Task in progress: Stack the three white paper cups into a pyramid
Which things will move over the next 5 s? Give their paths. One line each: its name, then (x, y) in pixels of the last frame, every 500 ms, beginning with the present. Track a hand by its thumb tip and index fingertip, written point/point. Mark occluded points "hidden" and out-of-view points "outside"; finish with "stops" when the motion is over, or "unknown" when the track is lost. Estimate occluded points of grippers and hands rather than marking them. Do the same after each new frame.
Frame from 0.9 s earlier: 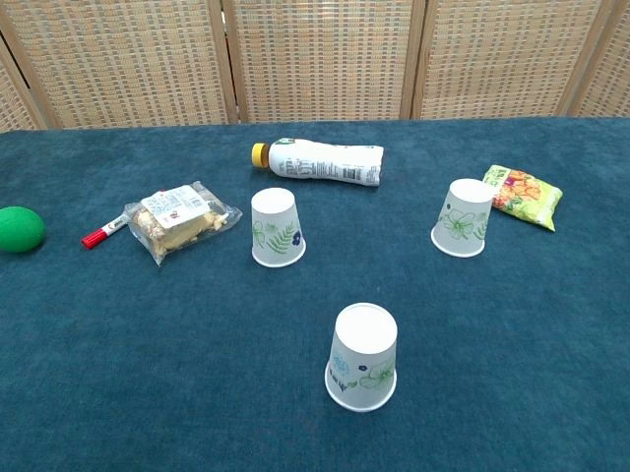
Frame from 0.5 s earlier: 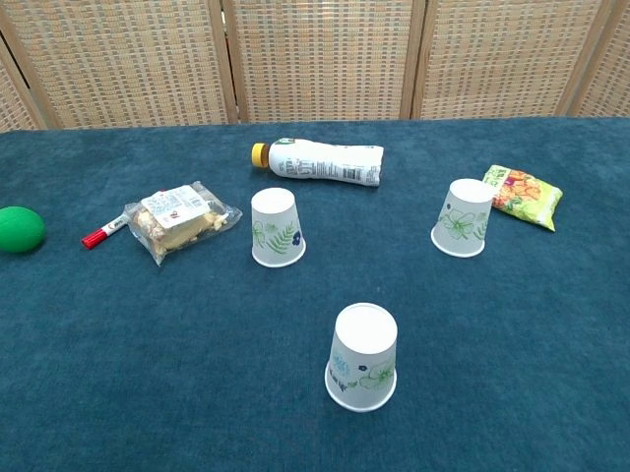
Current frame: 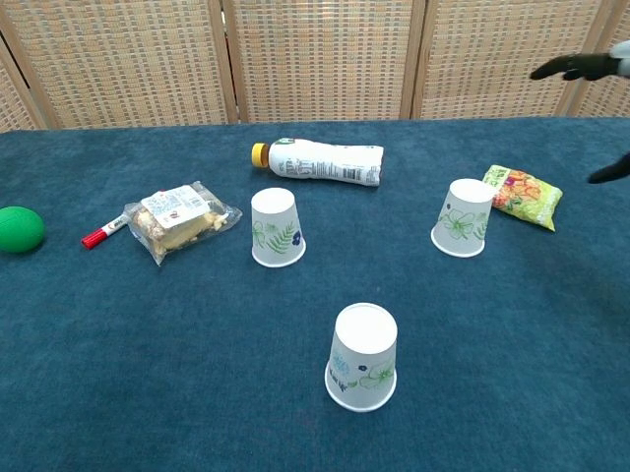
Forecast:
white paper cup with green flower print: (463, 218) (463, 218) (464, 216) (476, 217) (529, 293) (507, 340) (474, 358) (465, 362) stops
left robot hand: outside outside outside outside outside outside outside outside outside (122, 197)/(186, 101) (236, 213)/(291, 156)
right robot hand: (589, 180)/(531, 77) (477, 216)/(434, 149) (474, 214)/(452, 170) (491, 215)/(471, 175) (559, 295)/(517, 244) (538, 344)/(492, 291) (519, 369)/(437, 282) (563, 323)/(460, 195) (628, 224)/(603, 86) outside outside

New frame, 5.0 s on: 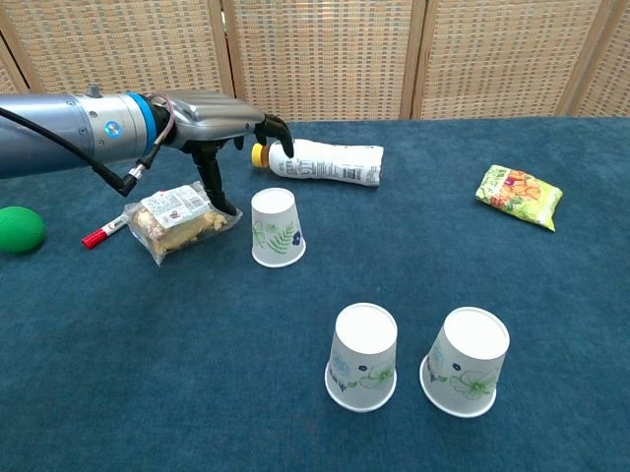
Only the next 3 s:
white paper cup with fern print: (277, 227) (277, 227) (289, 212) (368, 200) (409, 270) (424, 296) (428, 296)
left robot hand: (236, 213)/(291, 156) (259, 234)/(294, 196) (277, 216)/(302, 179) (345, 205)/(389, 152) (385, 275)/(439, 224) (400, 303)/(459, 254) (385, 258)/(534, 132)

